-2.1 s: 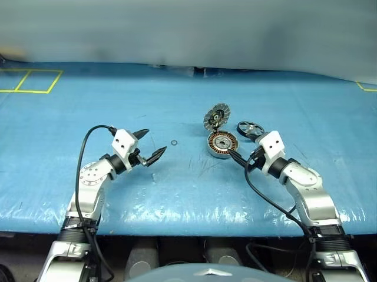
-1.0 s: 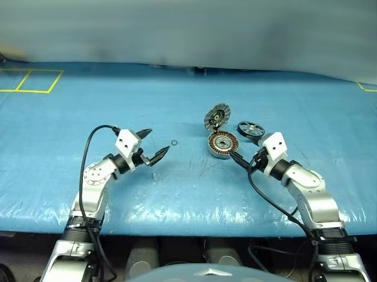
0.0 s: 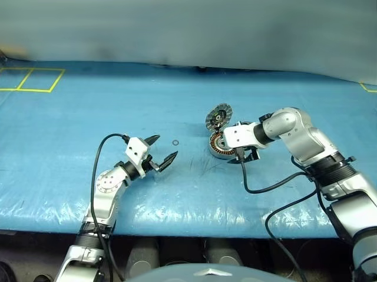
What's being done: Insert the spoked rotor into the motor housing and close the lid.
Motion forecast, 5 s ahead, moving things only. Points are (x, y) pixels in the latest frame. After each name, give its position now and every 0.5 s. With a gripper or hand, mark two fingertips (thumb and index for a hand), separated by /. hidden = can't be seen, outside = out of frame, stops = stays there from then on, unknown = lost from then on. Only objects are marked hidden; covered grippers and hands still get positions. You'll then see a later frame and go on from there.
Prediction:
round motor housing with copper coils: (223, 145) (223, 145) (223, 145) (201, 167) (195, 171) (192, 171) stops
round metal motor lid: (217, 117) (217, 117) (218, 118) (197, 136) (191, 140) (187, 140) (184, 140) stops
small dark ring washer: (174, 143) (174, 143) (174, 143) (174, 143) hidden hidden hidden hidden hidden hidden (162, 164)
left gripper: (160, 136)/(178, 151) (157, 142)/(175, 156) (154, 144)/(173, 158) (148, 143)/(167, 157) (148, 142)/(165, 157) (150, 140)/(165, 156) (153, 137)/(167, 155) (160, 139)/(170, 152) (166, 140)/(173, 149) (170, 144)/(174, 150) (165, 156)/(168, 163)
right gripper: (227, 162)/(227, 138) (229, 164)/(229, 142) (227, 157)/(227, 148) (204, 181)/(205, 172) (202, 181)/(208, 168) (205, 176)/(214, 160) (209, 172)/(220, 155) (209, 169)/(221, 152) (209, 166)/(222, 150) (209, 165)/(222, 150) (205, 173)/(217, 157)

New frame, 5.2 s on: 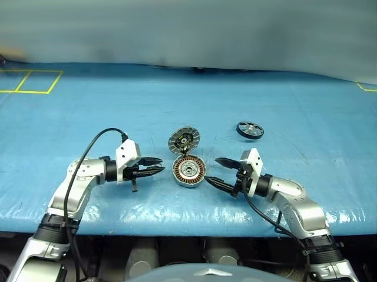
small dark ring washer: (162, 164) (175, 166) (186, 166) (192, 166) (191, 167) stops
left gripper: (163, 160)/(165, 168) (176, 162)/(178, 170) (187, 163)/(189, 170) (193, 163)/(195, 170) (192, 164)/(193, 169) (190, 165)/(192, 169) (190, 165)/(191, 168) (190, 165)/(192, 167) (191, 164)/(192, 166) (192, 161)/(193, 163) (193, 165)/(193, 167)

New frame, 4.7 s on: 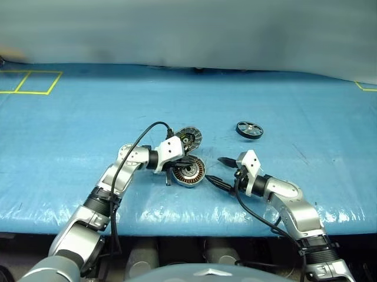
left gripper: (193, 162)/(194, 164) (193, 167)/(193, 169) (190, 165)/(191, 168) (187, 157)/(187, 159) (182, 163)/(183, 166) (185, 166)/(186, 168) (189, 165)/(190, 168) (192, 166)/(193, 169) (194, 167)/(195, 169) (194, 166)/(195, 168) (196, 169)/(197, 172)

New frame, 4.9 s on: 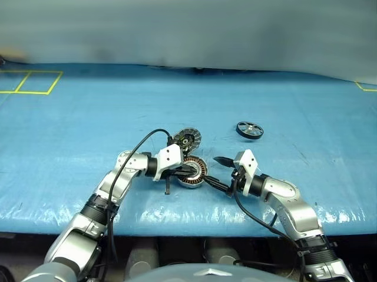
left gripper: (196, 170)/(197, 173) (195, 166)/(196, 168) (184, 165)/(185, 167) (174, 162)/(175, 165) (171, 163)/(172, 165) (170, 165)/(171, 167) stops
right gripper: (201, 176)/(213, 158) (202, 174)/(214, 157) (209, 163)/(225, 147) (232, 142)/(248, 131) (246, 132)/(257, 126) (251, 131)/(256, 127) (253, 133)/(257, 130) (251, 135)/(254, 132) stops

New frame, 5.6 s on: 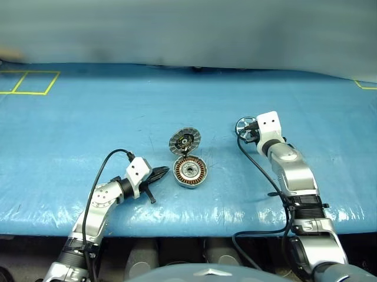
spoked rotor with black rim: (248, 129) (248, 129) (249, 129) (246, 130) (231, 138) (203, 157) (197, 165) (192, 169) stops
right gripper: (250, 132)/(253, 129) (249, 134)/(253, 131) (249, 134)/(252, 132) (247, 136)/(250, 134) (235, 146)/(237, 144) (210, 163)/(212, 160) (204, 169)/(205, 167) (204, 173)/(206, 164) (200, 170)/(203, 161) (193, 163)/(194, 161) (186, 164)/(187, 162)

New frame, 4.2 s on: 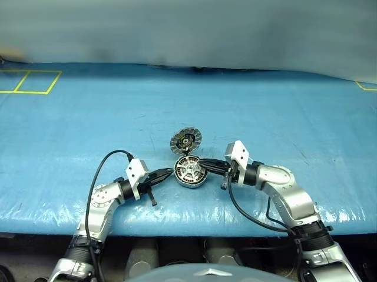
round metal motor lid: (186, 141) (186, 141) (186, 141) (184, 141) (186, 149) (190, 163) (191, 170) (191, 170) (191, 170) (191, 170) (189, 163)
right gripper: (197, 163)/(199, 160) (190, 163)/(192, 161) (192, 155)/(193, 153) (197, 132)/(198, 129) (187, 136)/(188, 134) (184, 158)/(185, 156) (186, 167)/(188, 161) (184, 174)/(191, 157) (187, 171)/(199, 150) (196, 157)/(213, 141) (205, 150)/(225, 137)
human hand: outside outside outside outside outside outside (228, 108)/(231, 112) (198, 144)/(193, 138) (190, 164)/(169, 157) (199, 173)/(172, 161) (191, 181)/(173, 161)

